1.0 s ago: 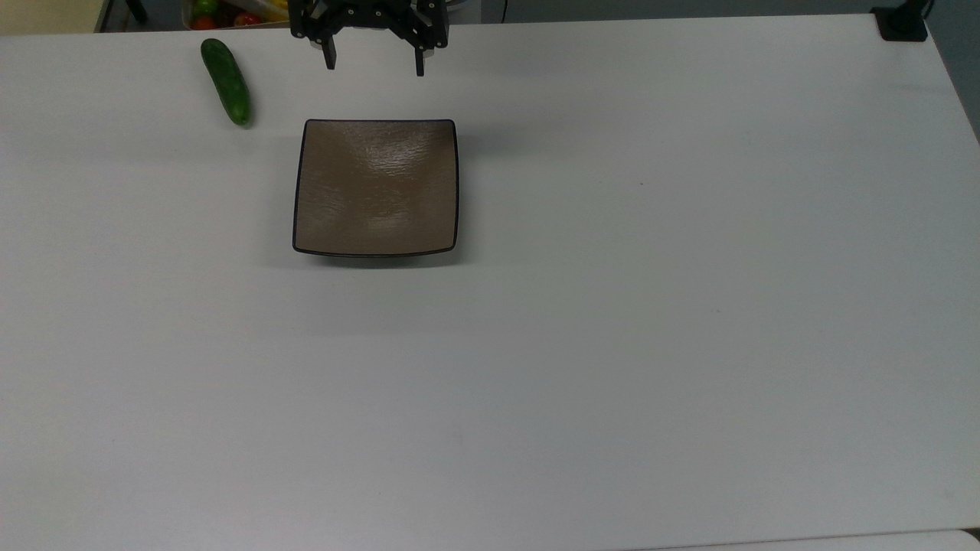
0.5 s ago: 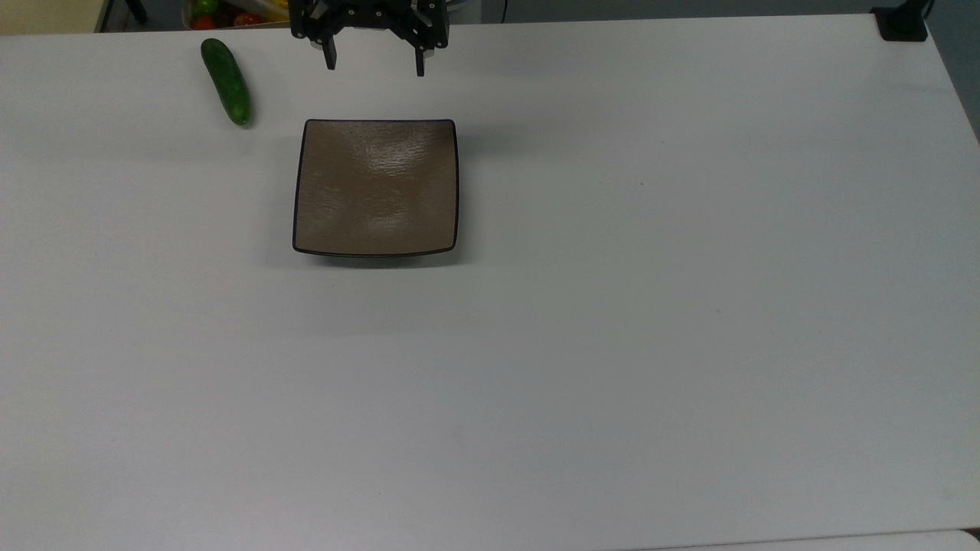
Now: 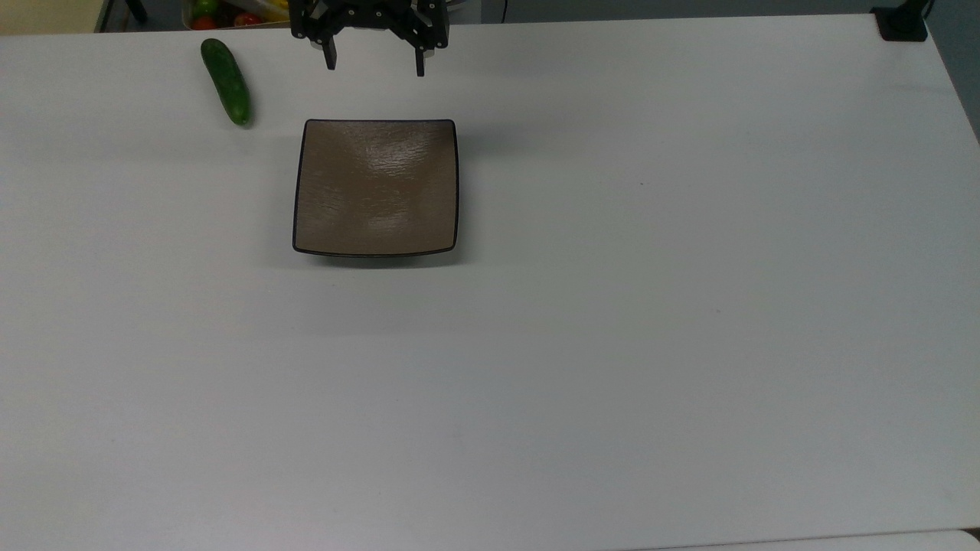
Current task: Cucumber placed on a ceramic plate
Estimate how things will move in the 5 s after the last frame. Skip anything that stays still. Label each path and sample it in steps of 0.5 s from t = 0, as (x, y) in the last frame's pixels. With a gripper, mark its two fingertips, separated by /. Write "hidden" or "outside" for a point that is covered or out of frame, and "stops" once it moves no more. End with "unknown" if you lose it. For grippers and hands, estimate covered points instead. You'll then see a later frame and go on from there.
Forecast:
gripper: (336, 61)/(416, 68) (338, 56)/(418, 58) (298, 52)/(372, 41) (231, 65)/(300, 54) (192, 40)/(257, 34) (178, 55)/(240, 50) (178, 69)/(239, 64) (191, 78)/(249, 71) (214, 83)/(243, 80) (212, 82)/(240, 79) (220, 79)/(250, 76)

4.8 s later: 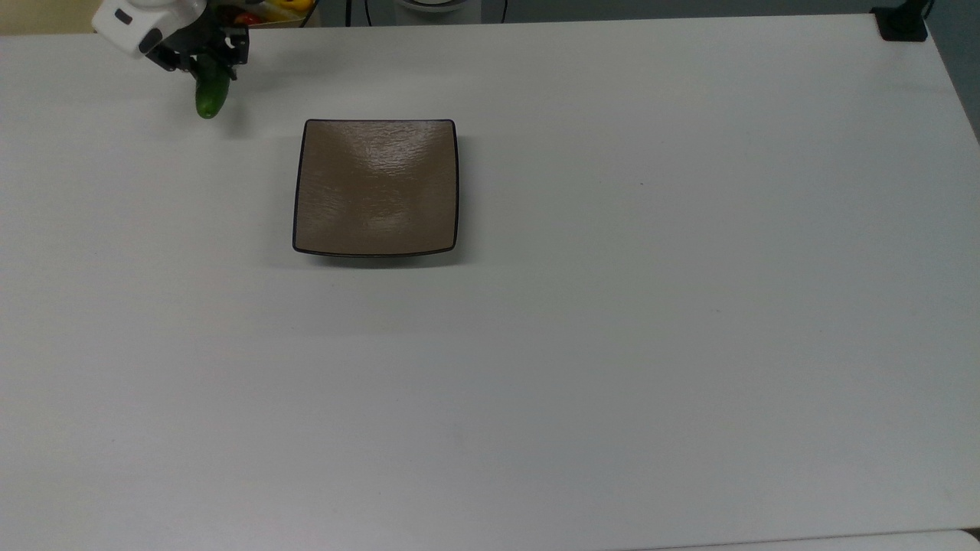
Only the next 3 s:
green cucumber: (214, 72) (291, 103) (349, 141) (376, 179) (388, 193) (395, 193) (387, 193)
gripper: (205, 75)/(234, 73) (263, 100)/(296, 96) (338, 153)/(371, 150) (362, 177)/(394, 174) (347, 177)/(407, 171) (329, 151)/(398, 144) (309, 42)/(388, 41)

